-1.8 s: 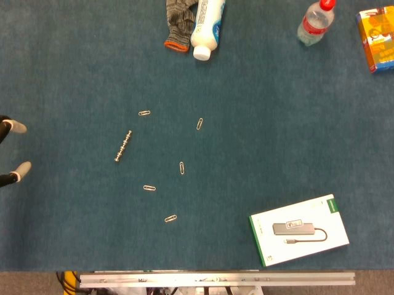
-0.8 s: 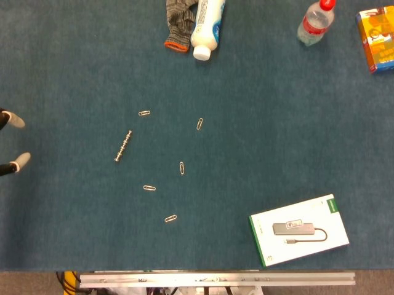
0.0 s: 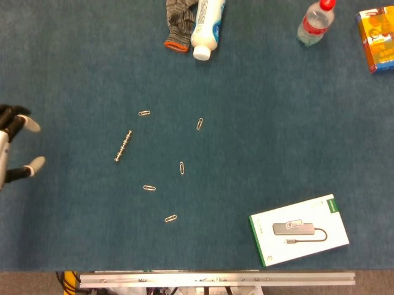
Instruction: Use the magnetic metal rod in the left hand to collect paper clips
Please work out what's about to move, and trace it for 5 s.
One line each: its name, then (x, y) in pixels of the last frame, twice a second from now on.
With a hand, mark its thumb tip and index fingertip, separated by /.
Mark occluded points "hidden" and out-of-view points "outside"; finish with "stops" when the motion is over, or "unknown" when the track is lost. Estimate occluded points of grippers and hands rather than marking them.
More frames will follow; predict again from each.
five-fingered robot hand: (44, 159)/(39, 130) (82, 157)/(80, 96) (105, 158)/(109, 93) (123, 158)/(128, 94) (130, 158)/(137, 97) (132, 160)/(140, 100) (134, 162)/(143, 103) (132, 160)/(142, 102) (129, 159)/(138, 102) (123, 157)/(129, 100) (115, 152)/(119, 95)

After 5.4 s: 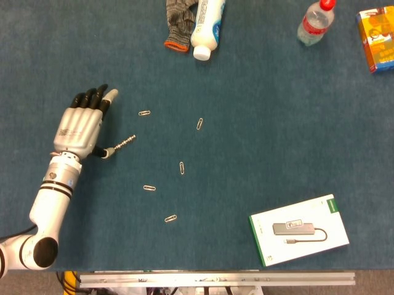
five-fingered robot hand: (114, 149)/(117, 91) (117, 152)/(121, 95) (113, 148)/(114, 91) (114, 146)/(113, 97) (122, 152)/(123, 119) (124, 152)/(126, 126) (126, 151)/(129, 132) (125, 151)/(127, 135) (125, 152)/(127, 137) (122, 149)/(122, 137) (123, 148)/(123, 135)

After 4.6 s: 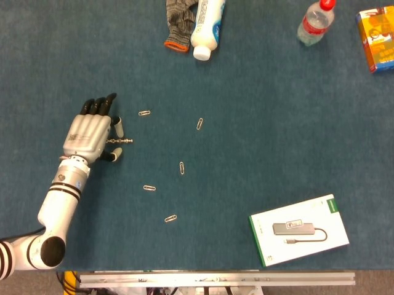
beaded magnetic metal rod: (116, 141) (116, 141) (116, 141) (116, 141) (116, 141) (115, 138) (116, 135) (127, 137) (147, 135) (159, 129) (170, 123)
five-fingered robot hand: (121, 149)/(121, 136) (123, 147)/(124, 135) (125, 147)/(126, 136) (124, 146)/(124, 136) (125, 146)/(124, 138) (122, 140)/(122, 136) (122, 138)/(122, 133) (134, 141)/(134, 136) (154, 138)/(155, 133) (166, 132)/(167, 128) (176, 127)/(178, 122)

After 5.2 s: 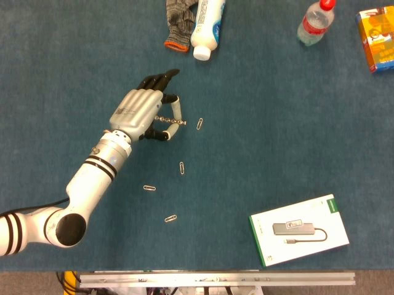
beaded magnetic metal rod: (171, 120) (174, 118) (183, 122) (181, 117) (178, 116) (175, 115) (171, 115) (169, 115) (166, 115) (164, 115) (165, 124)
five-fingered robot hand: (177, 124)/(179, 119) (181, 122)/(182, 117) (190, 126)/(191, 122) (187, 121)/(188, 116) (184, 119)/(185, 114) (180, 118)/(181, 114) (177, 118)/(178, 114) (174, 118)/(175, 114) (171, 118)/(172, 114) (170, 118)/(170, 114) (171, 128)/(172, 123)

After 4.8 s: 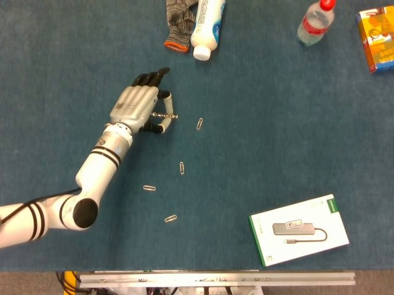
beaded magnetic metal rod: (163, 115) (167, 138) (166, 164) (163, 181) (163, 191) (165, 194) (166, 195) (169, 195) (185, 186) (197, 184) (202, 181)
five-fingered robot hand: (169, 118)/(170, 114) (172, 142)/(174, 138) (171, 168)/(173, 164) (167, 186)/(170, 181) (167, 195)/(169, 191) (169, 199)/(172, 194) (169, 200)/(172, 195) (173, 200)/(176, 195) (188, 190)/(191, 186) (200, 189)/(203, 184) (205, 186)/(207, 181)

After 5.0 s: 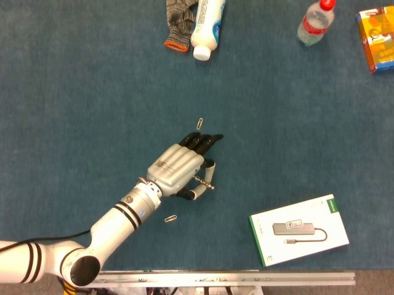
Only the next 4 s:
beaded magnetic metal rod: (202, 181) (205, 179) (201, 178) (196, 176) (177, 165) (145, 147) (124, 134) stops
five-fingered robot hand: (205, 186)/(207, 181) (208, 183)/(211, 179) (204, 182)/(207, 178) (199, 180)/(202, 176) (181, 169)/(184, 165) (147, 149)/(151, 140) (116, 132)/(123, 109) (74, 123)/(80, 91) (24, 139)/(27, 110)

